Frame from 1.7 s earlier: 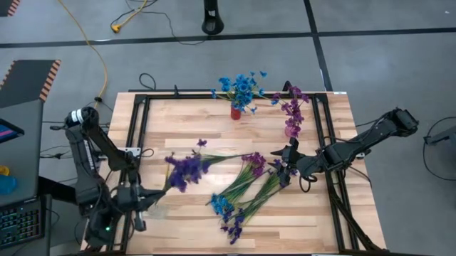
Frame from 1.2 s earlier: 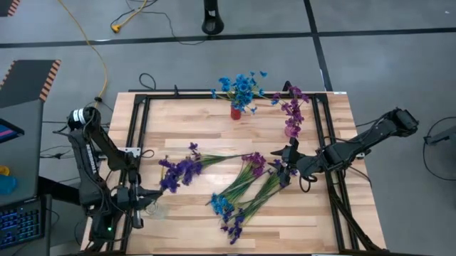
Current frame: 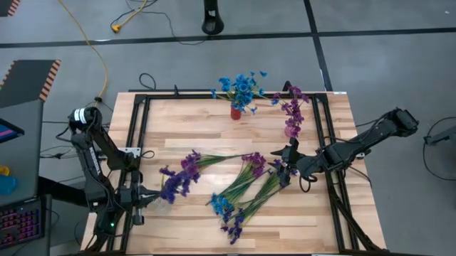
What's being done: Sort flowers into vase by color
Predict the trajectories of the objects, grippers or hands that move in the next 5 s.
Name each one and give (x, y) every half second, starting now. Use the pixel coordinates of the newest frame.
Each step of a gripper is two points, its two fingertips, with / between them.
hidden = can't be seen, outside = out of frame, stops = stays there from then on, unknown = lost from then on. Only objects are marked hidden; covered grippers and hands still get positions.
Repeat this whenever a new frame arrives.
dark purple flower bunch: (173, 186) (183, 180) (187, 178) (186, 179) (186, 180) (184, 181) (173, 185) (162, 189) stops
robot's left gripper: (163, 194)/(163, 194) (167, 194)/(167, 194) (168, 193)/(168, 193) (168, 194)/(168, 194) (168, 195)/(168, 195) (168, 194)/(168, 197) (168, 195)/(168, 199) (169, 193)/(169, 198) (169, 191)/(169, 201) (165, 191)/(164, 201) (160, 192)/(157, 201)

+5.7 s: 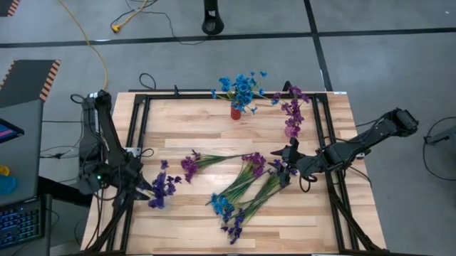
robot's left gripper: (154, 191)/(150, 199) (156, 174)/(154, 181) (159, 148)/(159, 155) (164, 146)/(166, 152) (168, 150)/(171, 155) stops
robot's right gripper: (267, 163)/(270, 153) (267, 163)/(270, 153) (263, 158)/(267, 149) (247, 160)/(249, 150) (225, 165)/(227, 155) (216, 165)/(217, 155) (210, 163)/(211, 154) (210, 162)/(211, 153) (210, 164)/(211, 155) (214, 164)/(215, 155) (215, 161)/(215, 158)

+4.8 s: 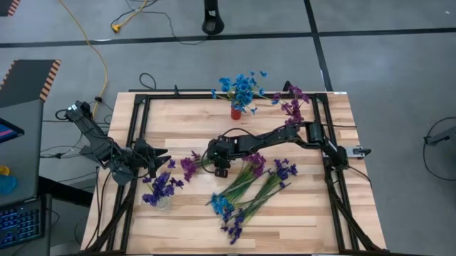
magenta flower bunch: (202, 163) (203, 160) (202, 159) (205, 153) (225, 148) (255, 141) (279, 126) (299, 113) (312, 101) (329, 98) (330, 104)
robot's right gripper: (214, 162)/(215, 156) (215, 160)/(215, 159) (215, 160)/(215, 159) (217, 154)/(217, 152) (240, 148)/(240, 146) (266, 142)/(266, 140) (286, 136)/(287, 135) (302, 124)/(303, 123) (306, 111)/(307, 110) (315, 104)/(316, 103) (317, 108)/(318, 107)

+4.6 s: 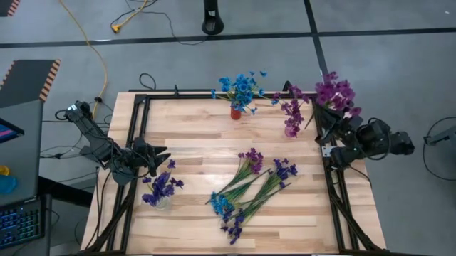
magenta flower bunch: (333, 98) (330, 105) (326, 103) (321, 101) (316, 100) (310, 100) (304, 100) (305, 100) (305, 100) (304, 101) (303, 103)
robot's right gripper: (316, 105)/(317, 104) (315, 108)/(316, 107) (309, 107)/(309, 106) (311, 104)/(312, 103) (306, 104)/(307, 103) (302, 104)/(303, 103) (298, 105)/(300, 104) (299, 104)/(300, 103) (299, 104)/(300, 102) (296, 106)/(299, 104) (297, 105)/(305, 100)

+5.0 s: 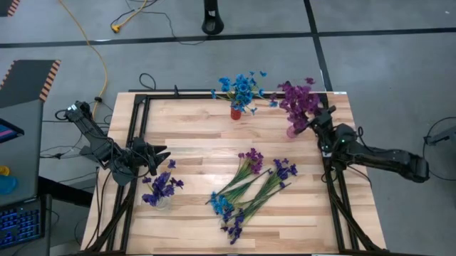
robot's left gripper: (167, 147)/(171, 153) (167, 147)/(171, 153) (167, 147)/(171, 153) (167, 147)/(171, 153) (167, 147)/(171, 153) (167, 147)/(171, 153) (167, 147)/(171, 153) (167, 148)/(171, 153) (167, 147)/(171, 152) (169, 144)/(173, 150) (175, 138)/(179, 145)
robot's right gripper: (297, 105)/(305, 100) (298, 108)/(307, 104) (300, 113)/(309, 109) (305, 117)/(315, 114) (298, 131)/(306, 125) (297, 152)/(300, 143) (295, 168)/(295, 158) (284, 188)/(285, 175) (270, 205)/(269, 192) (262, 202)/(260, 191) (265, 204)/(263, 193)

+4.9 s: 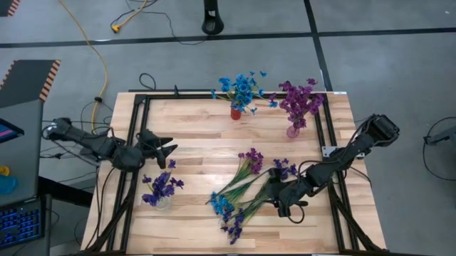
dark purple flower bunch: (244, 216) (244, 216) (244, 216) (244, 218) (241, 215) (234, 210) (222, 194) (212, 161) (199, 132) (177, 121) (169, 123)
robot's left gripper: (173, 139)/(177, 145) (179, 135)/(182, 141) (179, 134)/(182, 140) (179, 134)/(182, 141) (179, 135)/(182, 141) (179, 136)/(182, 142) (179, 136)/(182, 142) (182, 133)/(184, 140) (183, 126)/(185, 135) (192, 124)/(194, 134) (196, 125)/(198, 134)
robot's right gripper: (264, 202)/(262, 192) (269, 203)/(267, 192) (273, 204)/(271, 194) (270, 206)/(268, 196) (270, 204)/(270, 202) (268, 208)/(267, 207) (258, 195)/(258, 194) (234, 166)/(234, 165) (217, 136)/(217, 135) (197, 131)/(197, 130) (191, 133)/(192, 131)

